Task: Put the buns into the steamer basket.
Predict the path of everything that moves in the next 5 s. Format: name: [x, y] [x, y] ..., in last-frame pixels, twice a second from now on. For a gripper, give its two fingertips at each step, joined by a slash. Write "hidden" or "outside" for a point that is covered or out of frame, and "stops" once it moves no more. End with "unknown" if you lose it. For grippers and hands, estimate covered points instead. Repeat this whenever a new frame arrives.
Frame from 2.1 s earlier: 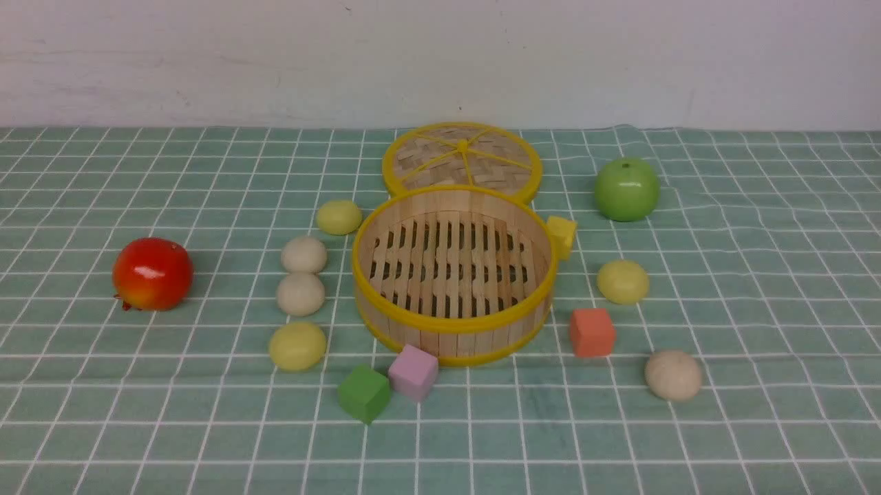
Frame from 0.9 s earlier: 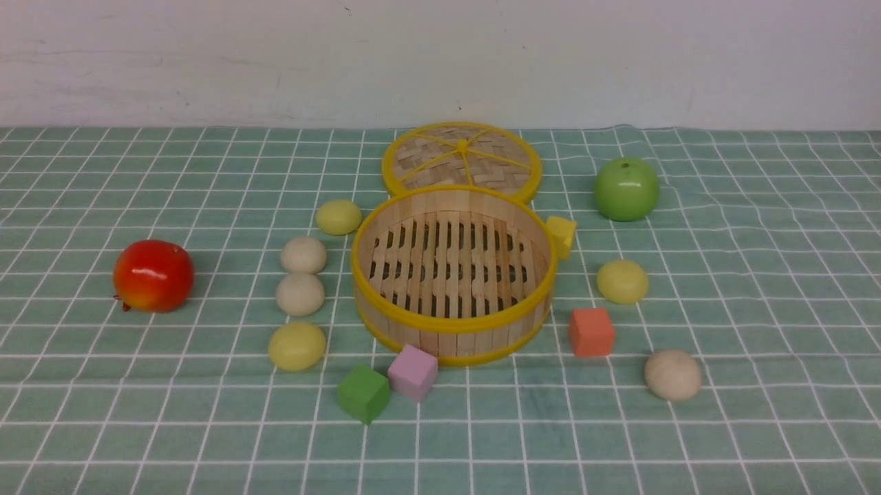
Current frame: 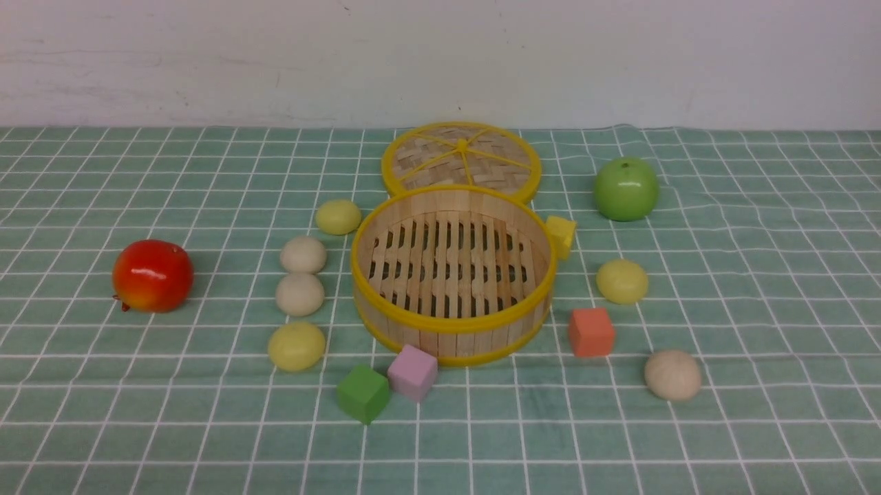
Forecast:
yellow bun: [297, 346] [297, 346] [297, 346] [297, 346] [297, 347] [295, 348] [295, 347] [295, 348] [295, 350] [323, 326] [395, 262]
robot's left gripper: outside outside [111, 314]/[141, 299] [273, 318]/[302, 311] [287, 314]/[314, 313] [289, 331]/[316, 330] [288, 323]/[314, 322] [290, 317]/[316, 316] [288, 332]/[314, 332] [295, 308]/[296, 308] [406, 211]/[406, 211]

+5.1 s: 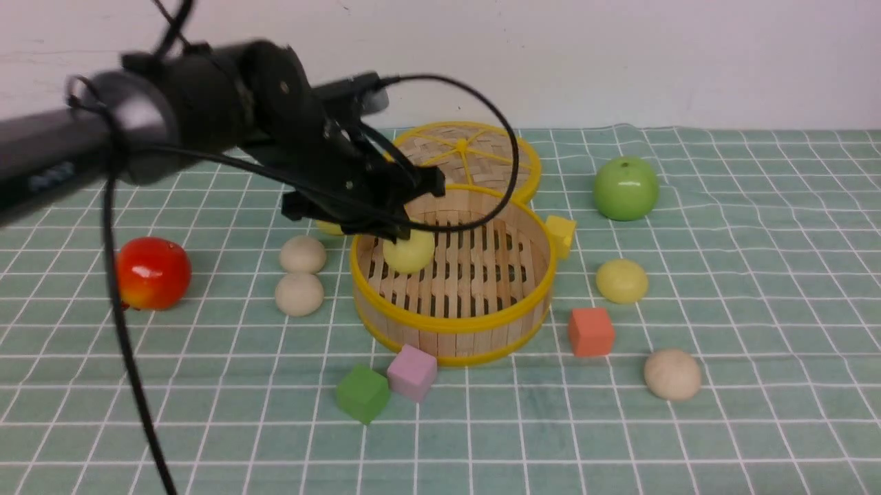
yellow bun: [409, 249] [414, 281] stops
white bun: [300, 293] [300, 293] [300, 293] [300, 293] [300, 295] [300, 296] [300, 296] [308, 278] [361, 215] [469, 255] [467, 286]
robot's left gripper: [411, 222]/[411, 222] [414, 257]/[420, 255] [314, 212]/[356, 211] [278, 269]/[306, 264] [289, 269]/[313, 263] [290, 279]/[315, 273] [302, 280]/[307, 279] [301, 268]/[301, 268] [379, 161]/[380, 161] [476, 229]/[477, 229] [478, 277]/[482, 277]

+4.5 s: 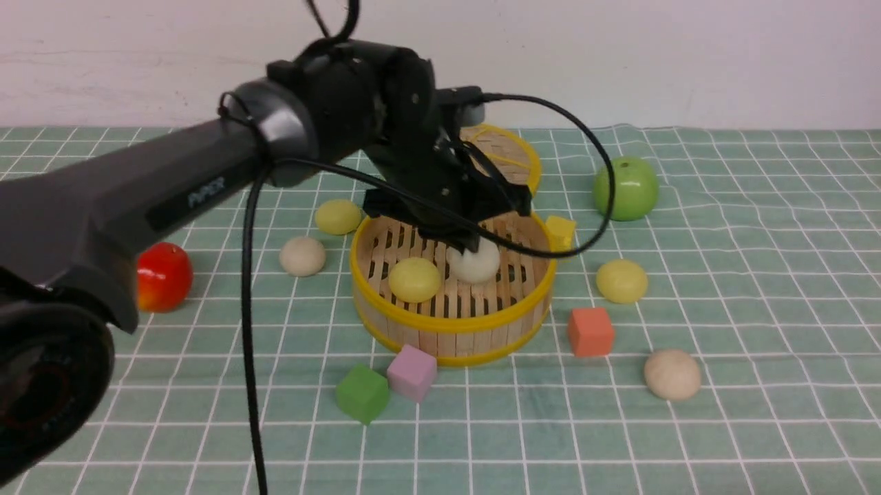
white bun: [474, 260] [466, 288] [465, 297] stops
white bun: [303, 256] [303, 256] [303, 256] [303, 256] [303, 256] [303, 257] [303, 257] [302, 217] [490, 220] [514, 258] [511, 272]
robot's left gripper: [481, 233]/[481, 233] [477, 278]/[482, 277] [416, 235]/[460, 228] [264, 185]/[299, 180] [280, 227]/[309, 226] [292, 233]/[321, 230] [298, 245]/[317, 243] [300, 205]/[303, 204] [497, 186]/[500, 186] [525, 240]/[529, 240] [498, 229]/[533, 225]

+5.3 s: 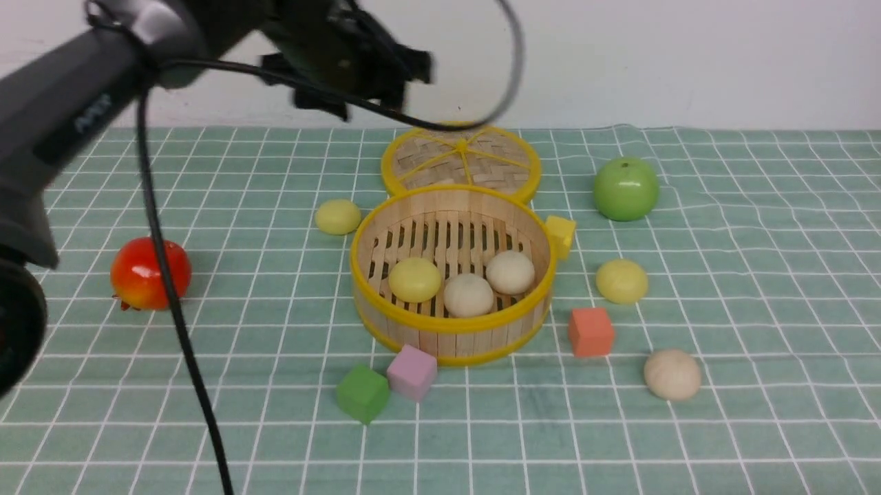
yellow bun: [339, 217] [338, 217] [338, 218] [337, 219] [336, 220] [339, 171] [380, 178] [413, 226] [414, 232] stops
robot's left gripper: [360, 100]/[412, 94] [324, 174]/[350, 168] [330, 182]/[351, 179] [329, 197]/[350, 195] [336, 200]/[346, 199] [330, 144]/[330, 144] [418, 151]/[418, 151] [416, 211]/[424, 209] [327, 90]/[388, 81] outside outside

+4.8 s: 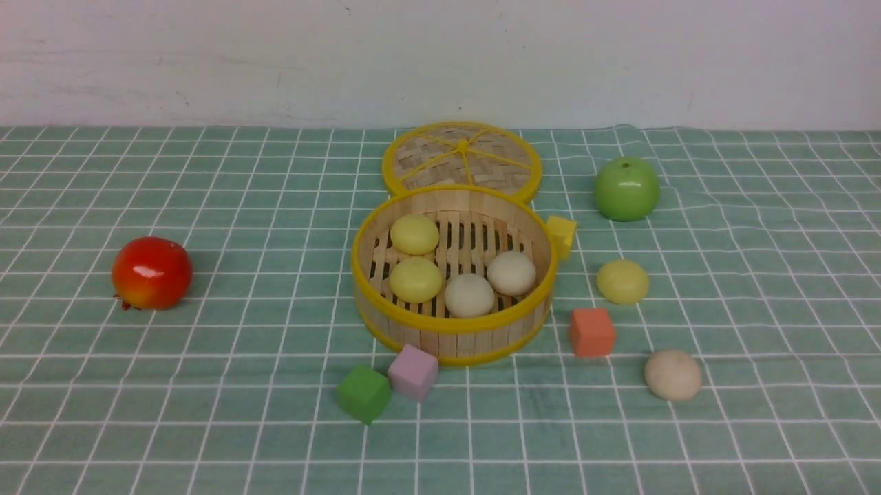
robot's right gripper: outside outside outside outside outside outside outside outside outside outside [676, 341]/[701, 333]

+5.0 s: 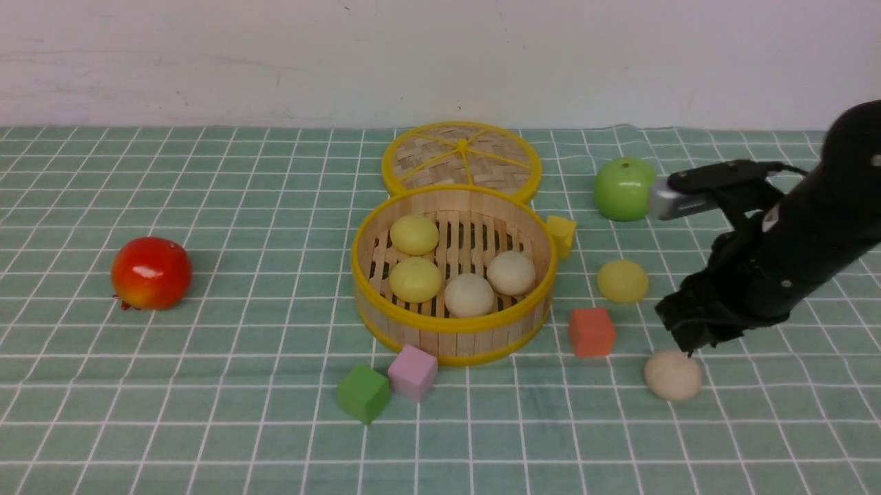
white bun: [673, 375] [672, 376] [669, 378] [669, 377] [672, 375] [673, 376] [666, 362] [633, 281] [534, 218] [468, 221] [461, 241]
robot's right gripper: [676, 341]/[701, 333] [669, 358]/[693, 351] [653, 366]/[678, 363] [651, 355]/[676, 353] [669, 351]/[696, 349] [663, 360]/[689, 358] [661, 375]/[686, 373] [665, 357]/[668, 357] [528, 150]/[530, 150] [467, 220]/[469, 220] [456, 234]/[475, 233]

